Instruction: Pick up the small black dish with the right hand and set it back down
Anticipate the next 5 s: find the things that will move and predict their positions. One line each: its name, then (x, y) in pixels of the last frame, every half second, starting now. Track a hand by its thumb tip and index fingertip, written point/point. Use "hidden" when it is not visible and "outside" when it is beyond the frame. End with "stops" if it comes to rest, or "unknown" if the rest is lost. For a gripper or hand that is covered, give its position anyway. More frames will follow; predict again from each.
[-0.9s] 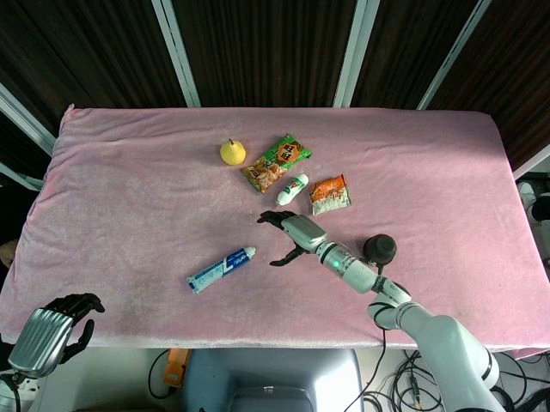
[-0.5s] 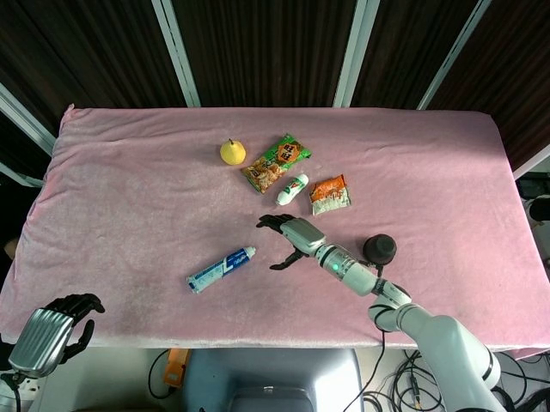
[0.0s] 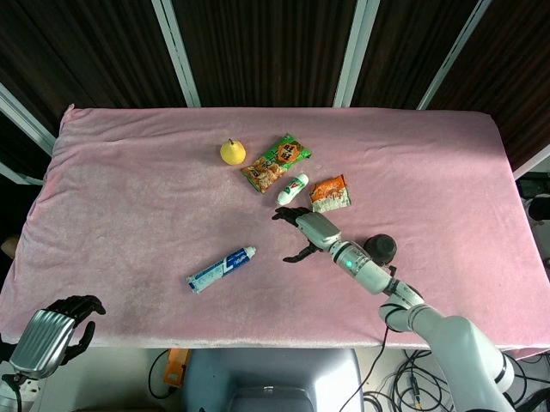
black dice cup cover: (380, 249) (380, 249) (380, 249) (380, 249) (380, 249) (379, 250) (380, 250) (381, 243) (388, 225) (410, 233) (398, 230)
small black dish with dice: (377, 250) (377, 250) (377, 250) (377, 250) (377, 250) (377, 250) (378, 251) (379, 244) (385, 227) (407, 234) (394, 231)
right robot hand: (284, 260)/(272, 218) (311, 260)/(299, 217) (339, 262)/(328, 220) (359, 265)/(351, 223) (365, 267)/(358, 226) (365, 267)/(360, 231) (366, 265)/(366, 238) (365, 258)/(368, 231) (368, 241)/(374, 210) (391, 248)/(396, 220) (377, 245)/(384, 216)

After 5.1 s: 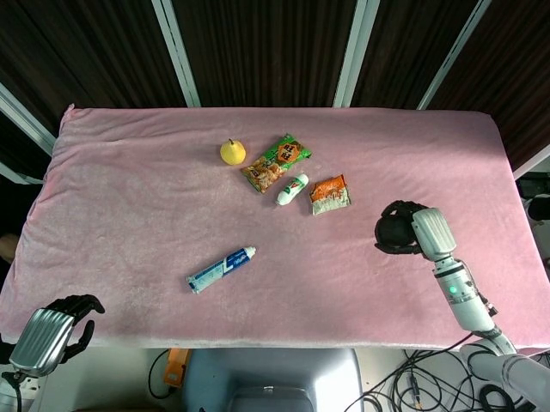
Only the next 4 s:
black dice cup cover: (396, 229) (396, 240) (395, 251) (395, 254) (396, 253) (397, 250) (408, 247) (435, 257) (443, 267)
small black dish with dice: (393, 231) (393, 241) (393, 251) stops
right robot hand: (376, 245)/(382, 215) (378, 256)/(382, 228) (379, 266)/(380, 238) (382, 270)/(377, 231) (389, 268)/(386, 226) (392, 264)/(395, 233) (402, 262)/(408, 231) (429, 272)/(436, 233) (438, 282)/(446, 227)

